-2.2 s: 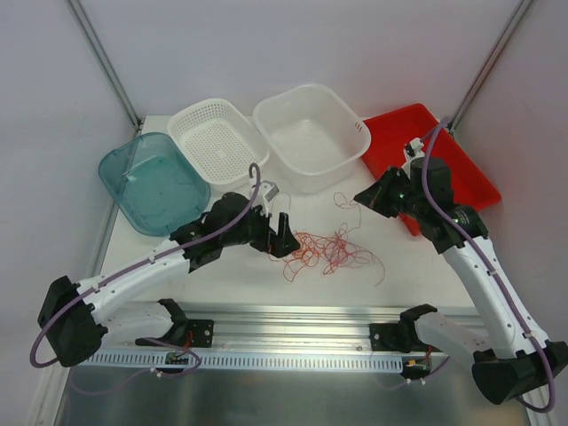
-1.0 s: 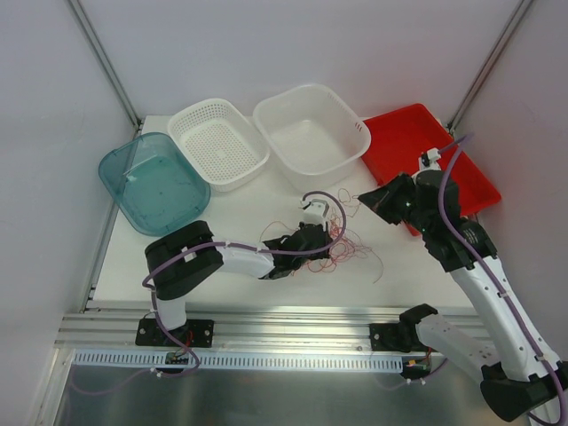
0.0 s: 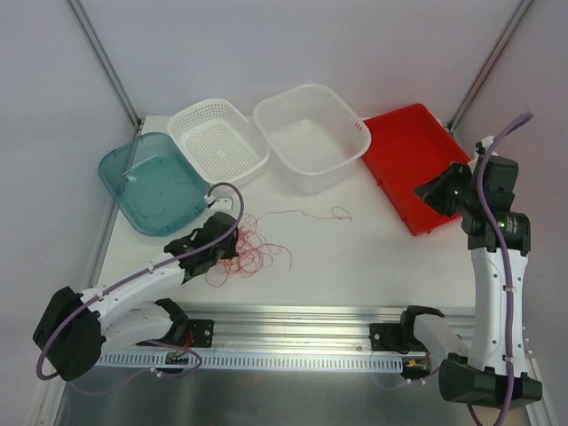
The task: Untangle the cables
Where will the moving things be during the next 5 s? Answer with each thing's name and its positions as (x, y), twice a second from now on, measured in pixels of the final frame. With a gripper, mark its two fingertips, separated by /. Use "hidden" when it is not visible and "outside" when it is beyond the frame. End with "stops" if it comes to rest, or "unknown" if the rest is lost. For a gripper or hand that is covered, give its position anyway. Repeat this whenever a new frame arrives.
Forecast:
tangle of red cables: (243, 250) (259, 258) (273, 264) (273, 264) (273, 264) (269, 255) (257, 251) (242, 245) (255, 247) (275, 259) (279, 261)
thin red cable: (289, 224) (313, 243) (336, 256) (338, 259) (334, 263) (325, 243) (318, 233) (275, 220) (287, 219) (318, 249) (322, 252)
robot's left gripper: (232, 243)/(233, 243) (268, 251)/(269, 251) (283, 254)/(284, 254) (284, 253)/(284, 253) (281, 250)/(282, 250) (266, 247)/(267, 248) (232, 243)/(233, 243) (210, 247)/(211, 247) (232, 249)/(232, 248) (262, 252)/(263, 252) (265, 250)/(266, 251)
robot's right gripper: (416, 190)/(416, 190) (340, 230)/(355, 229) (313, 234)/(328, 234) (301, 247)/(311, 245) (306, 250)/(306, 250) (331, 234)/(331, 234) (376, 215)/(376, 215) (430, 189)/(430, 189) (366, 221)/(374, 222) (322, 231)/(339, 224) (314, 234)/(324, 228)

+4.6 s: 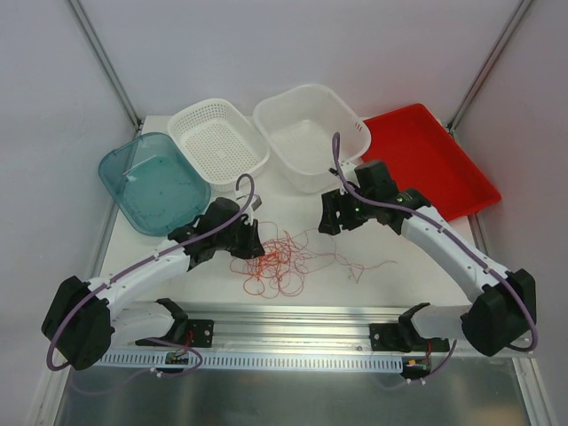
tangle of red cables: (278, 261) (280, 261) (283, 260) (283, 260) (283, 257) (272, 245) (263, 239) (264, 247) (273, 256) stops
thin red cable: (322, 254) (322, 251) (320, 245) (319, 246) (318, 247) (349, 214) (377, 190) (363, 205) (344, 225) (339, 225) (339, 224)
robot's left gripper: (263, 251)/(264, 251) (265, 250)/(266, 251) (258, 254)/(269, 258) (263, 248)/(273, 251) (270, 241)/(271, 241) (232, 245)/(233, 245) (213, 247)/(214, 246) (214, 242)/(227, 238) (261, 241)/(283, 251) (297, 235)/(311, 256) (311, 247)/(311, 247)
robot's right gripper: (320, 229)/(337, 222) (316, 232)/(321, 230) (321, 225)/(321, 225) (320, 225)/(320, 225) (322, 224)/(322, 224) (396, 173)/(396, 173) (472, 158)/(472, 158) (389, 178)/(389, 178) (361, 195)/(361, 195) (353, 199)/(353, 199) (353, 200)/(353, 200)

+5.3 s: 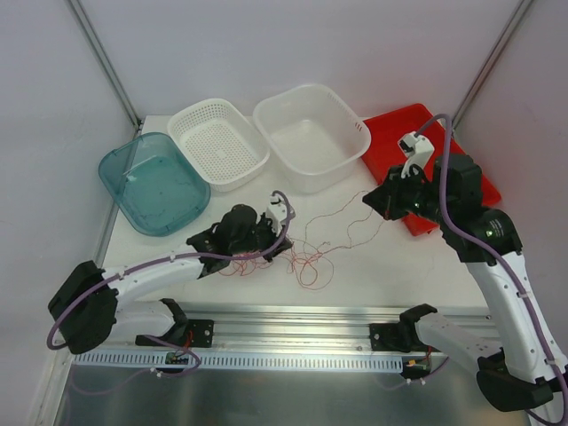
tangle of red cables: (273, 256) (264, 244) (278, 243) (285, 242) (284, 248) (283, 256) (284, 256) (285, 256) (284, 256) (284, 255) (281, 246)
thin red cable: (343, 223) (361, 201) (398, 195) (403, 191) (375, 214) (346, 241) (339, 241) (331, 241) (329, 241) (329, 233) (345, 187)
robot's left gripper: (291, 242)/(292, 243) (207, 226)/(208, 226) (196, 233)/(196, 232) (152, 194)/(153, 194) (181, 204)/(182, 204) (222, 217)/(242, 217) (242, 230)/(268, 231) (254, 237)/(279, 238) (254, 246)/(280, 247) (251, 244)/(277, 244) (235, 239)/(258, 237)
robot's right gripper: (365, 197)/(365, 197) (409, 182)/(409, 182) (473, 178)/(473, 178) (485, 170)/(485, 170) (409, 196)/(409, 196) (364, 207)/(382, 208) (321, 213)/(337, 211) (296, 221)/(310, 221) (294, 232)/(302, 233) (306, 208)/(306, 208) (376, 142)/(376, 142)

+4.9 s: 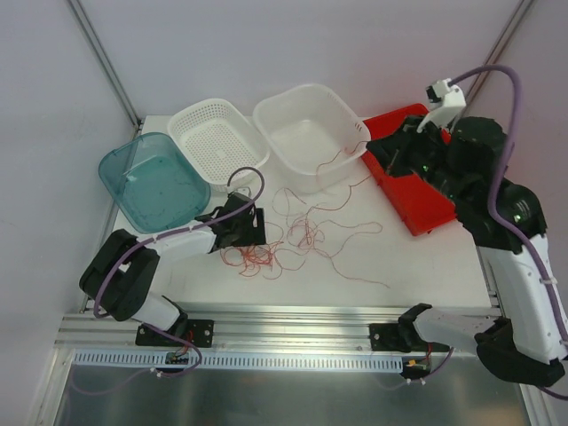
tangle of red cables: (284, 246) (279, 248) (282, 250) (282, 250) (280, 251) (266, 250) (254, 248) (253, 248) (263, 248) (273, 248) (270, 248)
thin red cable: (335, 188) (354, 189) (340, 191) (335, 195) (325, 200) (300, 199) (276, 188) (264, 176) (252, 168) (238, 164) (224, 159)
robot's left gripper: (241, 240)/(264, 238) (215, 240)/(242, 235) (267, 219)/(292, 233) (302, 215)/(323, 238) (313, 214)/(314, 214) (283, 159)/(284, 160) (272, 147)/(272, 147) (262, 135)/(263, 135) (225, 112)/(226, 112) (173, 97)/(175, 98) (178, 84)/(179, 84)
robot's right gripper: (369, 143)/(369, 143) (378, 135)/(378, 135) (344, 147)/(344, 147) (342, 155)/(342, 155) (346, 169)/(346, 169) (330, 212)/(347, 211) (312, 229)/(329, 227) (286, 243)/(295, 242) (311, 257)/(311, 257) (351, 248)/(351, 248) (345, 251)/(356, 253)

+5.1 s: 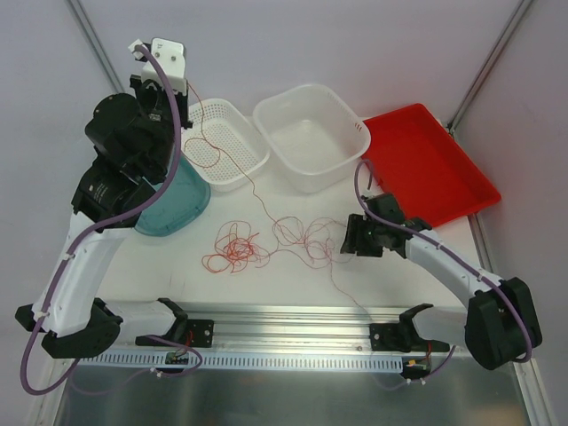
thin red cable: (220, 157) (222, 167) (219, 173) (219, 176) (223, 178) (234, 164) (261, 162) (291, 146) (305, 131) (311, 132) (312, 149)
robot's left gripper: (177, 78)/(178, 78) (203, 101)/(204, 101) (192, 107)/(193, 108) (201, 114)/(202, 114) (208, 121)/(209, 121) (213, 141)/(214, 142) (233, 150)/(234, 151) (277, 125)/(278, 126) (309, 83)/(310, 83) (315, 71)/(323, 75) (289, 98)/(318, 107)
robot's right gripper: (342, 251)/(357, 253) (305, 229)/(320, 224) (258, 240)/(270, 236) (244, 239)/(248, 238) (242, 239)/(242, 239) (255, 188)/(255, 188) (298, 145)/(298, 145) (326, 119)/(326, 119) (335, 140)/(354, 145) (360, 170)/(382, 174) (352, 203)/(374, 204)

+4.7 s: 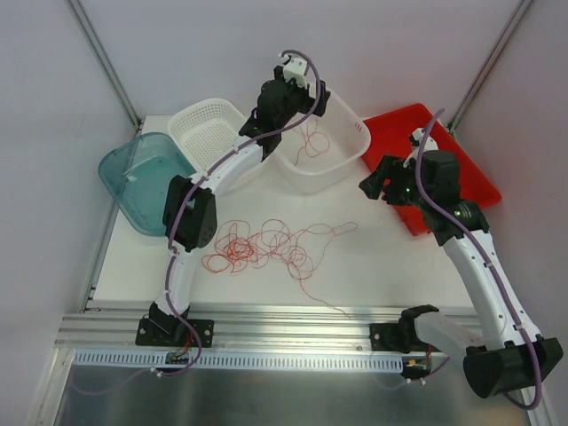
tangle of red cables: (263, 250) (263, 250) (263, 250) (267, 249) (282, 245) (287, 246) (293, 246) (298, 248) (298, 248) (304, 243) (305, 240)
robot's left gripper: (303, 83)/(329, 92) (265, 107)/(297, 112) (217, 221)/(248, 221) (215, 245)/(245, 243) (217, 247)/(247, 245) (229, 249)/(245, 248) (259, 253)/(260, 252) (266, 256)/(267, 256) (266, 257)/(267, 257) (262, 258)/(264, 258) (254, 254)/(262, 253)
robot's right gripper: (361, 184)/(383, 188) (336, 218)/(358, 215) (290, 255)/(310, 247) (305, 259)/(312, 257) (338, 236)/(348, 236) (310, 235)/(324, 233) (288, 238)/(304, 239) (275, 232)/(291, 234) (283, 235)/(283, 235) (291, 158)/(291, 158) (323, 132)/(323, 132)

